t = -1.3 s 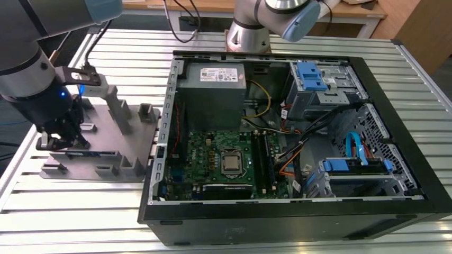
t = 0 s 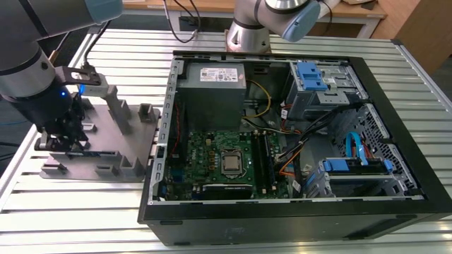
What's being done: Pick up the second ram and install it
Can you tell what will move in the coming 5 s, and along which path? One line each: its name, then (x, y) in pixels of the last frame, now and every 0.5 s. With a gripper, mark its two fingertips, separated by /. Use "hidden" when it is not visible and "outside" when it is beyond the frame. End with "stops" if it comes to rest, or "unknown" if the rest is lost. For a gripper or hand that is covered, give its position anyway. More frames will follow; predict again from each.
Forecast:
gripper: (82, 142)/(79, 149) (83, 140)/(78, 151) (84, 142)/(80, 152) (86, 144)/(82, 154) (87, 146)/(83, 157) (88, 148)/(84, 158) (88, 148)/(84, 158) (87, 150)/(86, 155) stops

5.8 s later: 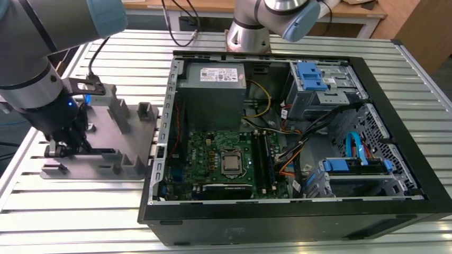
RAM stick: (82, 152) (81, 150) (80, 149) (79, 148) (78, 146) (77, 145) (76, 144) (75, 142) (74, 141) (73, 139) (72, 138)
gripper: (85, 150)/(85, 152) (84, 149)/(83, 150) (83, 147)/(82, 149) (82, 146)/(81, 148) (81, 145)/(80, 146) (80, 144)/(79, 145) (79, 143)/(78, 144) (78, 141)/(77, 143) (77, 139)/(76, 141) (76, 138)/(75, 140) (74, 136)/(73, 138)

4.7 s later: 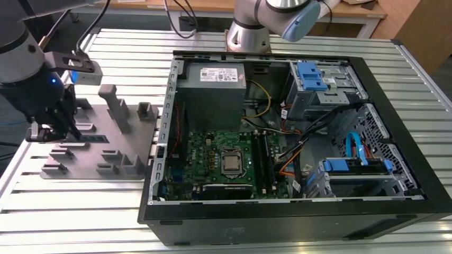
RAM stick: (73, 139) (71, 137) (70, 136) (69, 134) (67, 132) (66, 130) (65, 128) (63, 126) (62, 124) (60, 122) (58, 120)
gripper: (75, 137)/(74, 139) (74, 136)/(73, 137) (73, 134)/(72, 136) (71, 133)/(70, 134) (70, 131)/(69, 132) (68, 129)/(68, 131) (67, 127)/(66, 129) (65, 125)/(64, 127) (63, 123)/(63, 125) (62, 121)/(61, 122) (60, 119)/(59, 120)

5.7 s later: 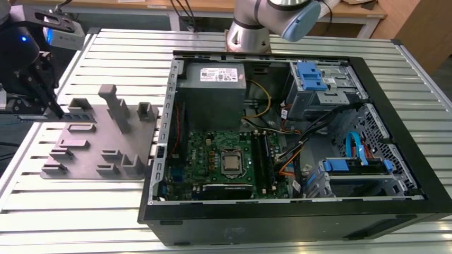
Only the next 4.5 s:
RAM stick: (55, 117) (52, 114) (49, 111) (47, 108) (44, 105) (40, 101) (36, 96) (33, 92) stops
gripper: (58, 116)/(57, 118) (56, 114)/(55, 115) (54, 112)/(53, 113) (52, 109)/(51, 110) (48, 104)/(47, 106) (41, 96)/(40, 97) (36, 90)/(35, 91) (36, 89)/(35, 91) (37, 89)/(36, 91) (43, 90)/(41, 91)

